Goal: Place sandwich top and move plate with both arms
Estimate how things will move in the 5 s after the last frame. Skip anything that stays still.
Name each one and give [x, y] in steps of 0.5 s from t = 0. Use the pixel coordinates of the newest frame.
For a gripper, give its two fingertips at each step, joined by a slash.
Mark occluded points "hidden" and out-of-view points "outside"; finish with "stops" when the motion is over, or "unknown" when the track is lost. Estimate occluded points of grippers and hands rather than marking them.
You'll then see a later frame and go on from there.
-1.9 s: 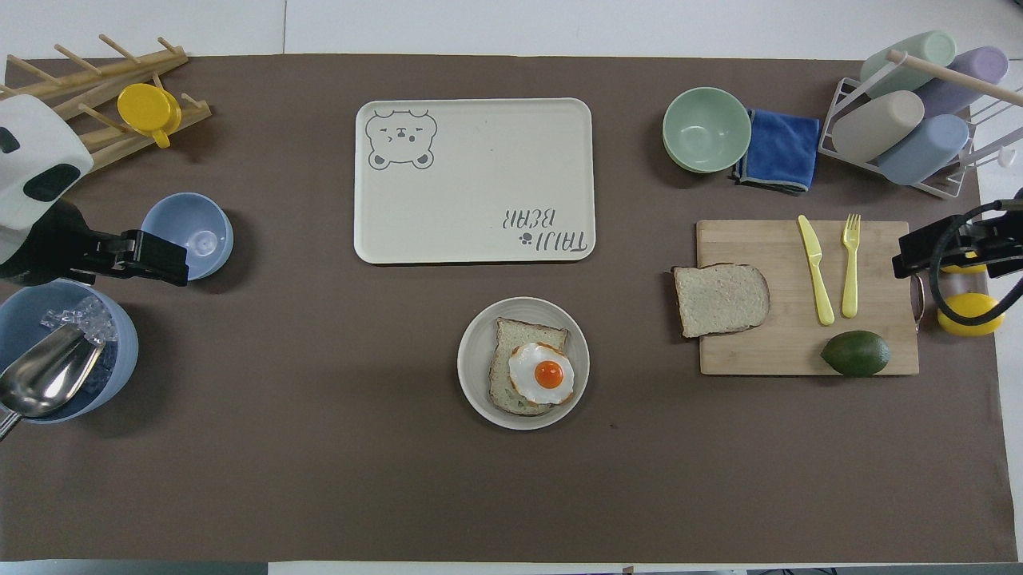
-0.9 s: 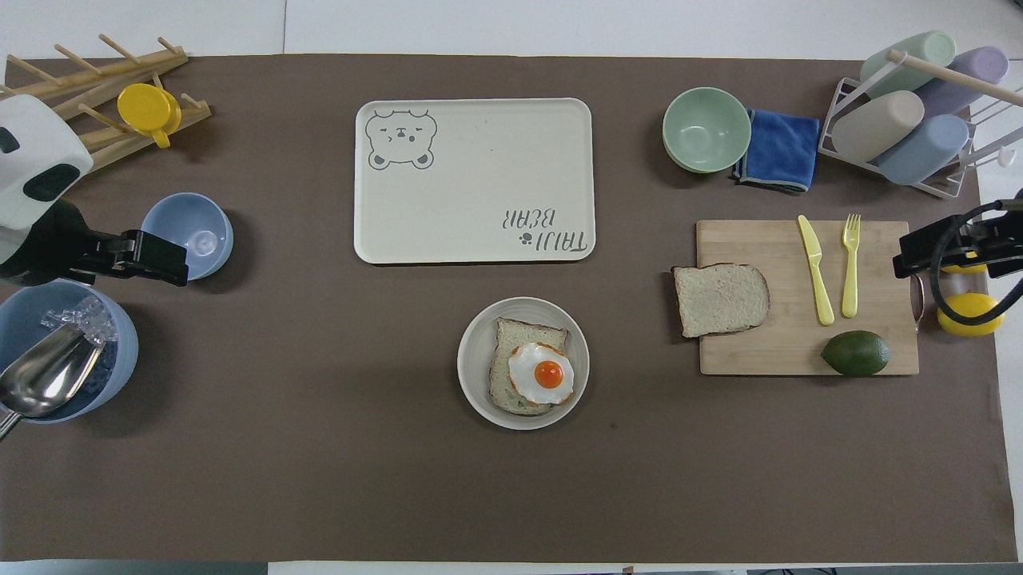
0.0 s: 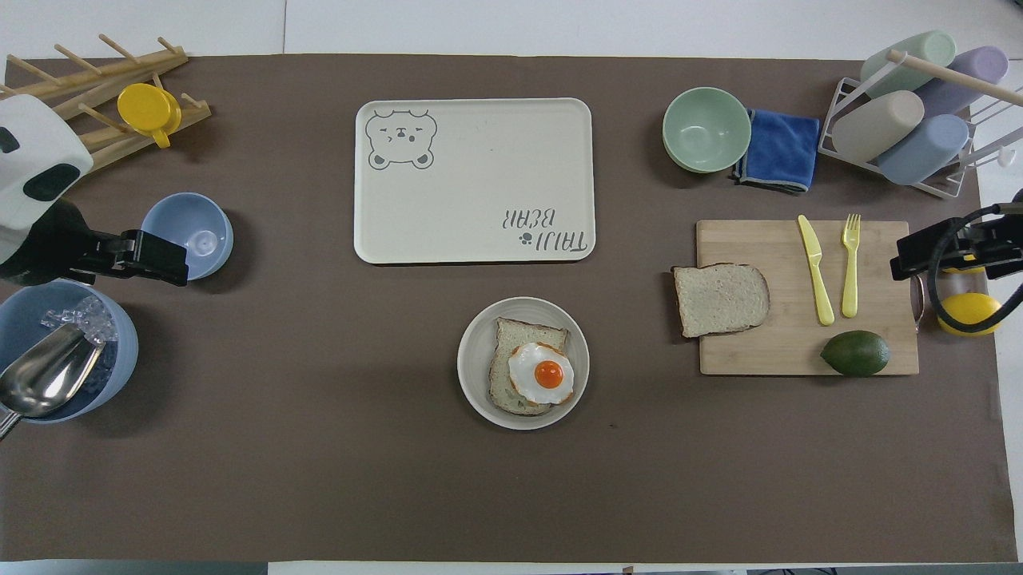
plain bread slice: [721, 299] [721, 299] [721, 299] [721, 299] [721, 299] [721, 299] [721, 299] [698, 313] [664, 347] [597, 381] [550, 368]
robot's right gripper: [986, 269]/[898, 270] [892, 289]/[810, 296] [746, 295]/[678, 301] [700, 291]/[642, 296] [708, 291]/[651, 295] [715, 299]/[661, 302] [709, 304]/[680, 306] [692, 319]/[682, 320] [666, 355]/[659, 355] [598, 394]/[592, 393] [561, 374]/[555, 374]

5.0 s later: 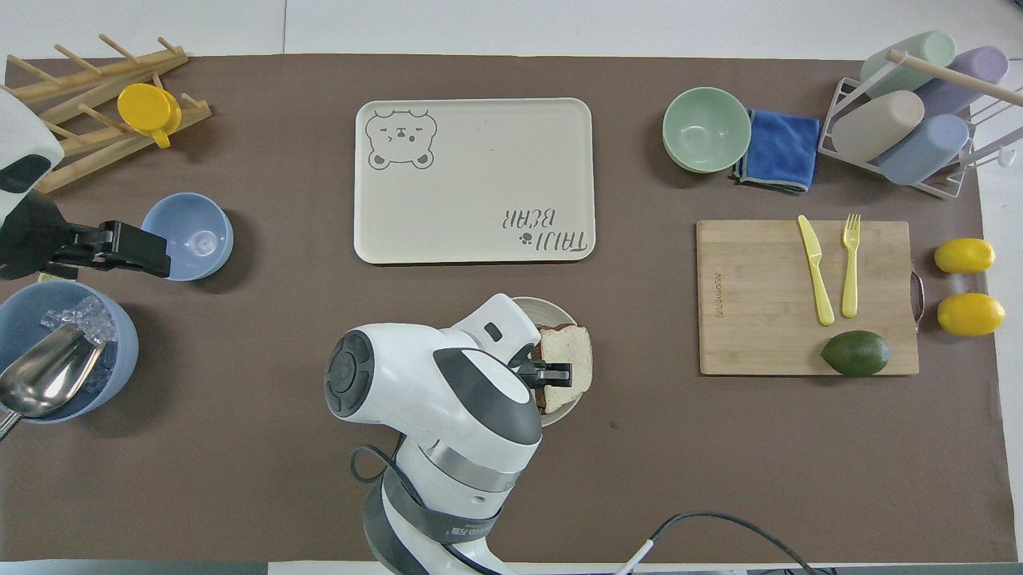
plain bread slice: [547, 367] [538, 366] [535, 366] [534, 359] stops
robot's left gripper: [159, 264]/[71, 267] [156, 263]/[68, 267] [160, 259]/[73, 262] [164, 259]/[78, 263] [178, 263]/[95, 267] [326, 295]/[258, 298] [431, 333]/[371, 332] [467, 355]/[415, 358] [473, 359]/[438, 362] [470, 360]/[442, 363] [461, 361]/[458, 361]
robot's right gripper: [560, 372]/[553, 372] [549, 372]/[543, 372] [538, 373]/[530, 372] [537, 371]/[481, 366] [658, 320]/[582, 308] [888, 334]/[796, 326] [913, 296]/[825, 291] [953, 282]/[868, 273] [967, 261]/[883, 259] [968, 250]/[885, 248] [963, 253]/[879, 252]

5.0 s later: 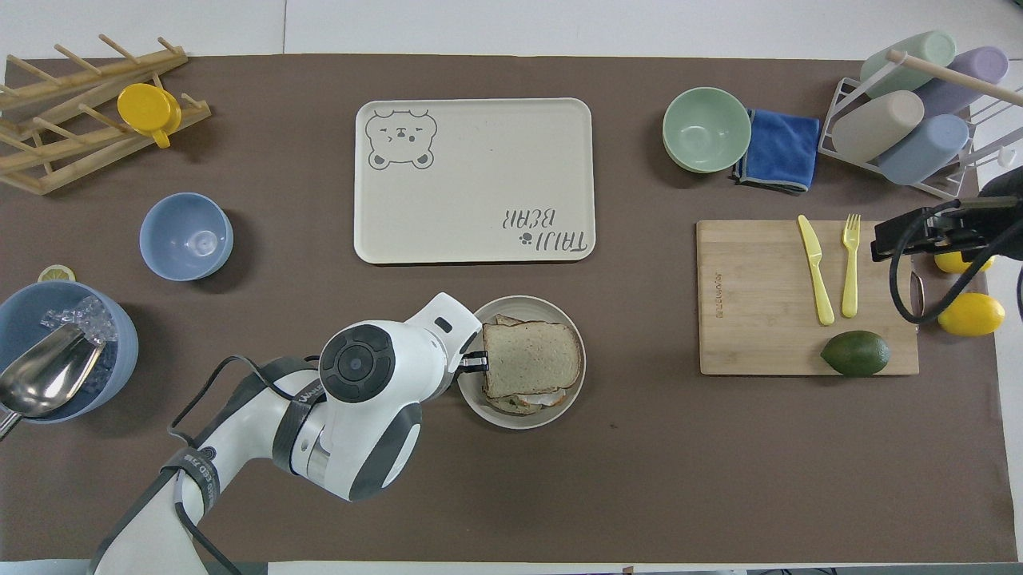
plain bread slice: [529, 358] [523, 330] [503, 275] [470, 184] [476, 143] [483, 159] [486, 180] stops
round white plate: [519, 361] [511, 337] [490, 286] [461, 198] [468, 158] [473, 172] [475, 191] stops
bread slice with fried egg: [526, 366] [517, 343] [495, 293] [467, 206] [475, 166] [480, 179] [481, 197] stops
robot's left gripper: [461, 361]/[457, 361] [460, 356]/[457, 356] [423, 293]/[421, 294] [393, 213]/[391, 215] [409, 176]/[407, 177] [413, 183]/[411, 184] [417, 197]/[413, 199] [408, 174]/[362, 189] [277, 184]/[211, 193] [204, 218]/[123, 225] [166, 264]/[78, 270]
robot's right gripper: [962, 252]/[878, 252] [977, 265]/[891, 263] [991, 267]/[904, 264] stops

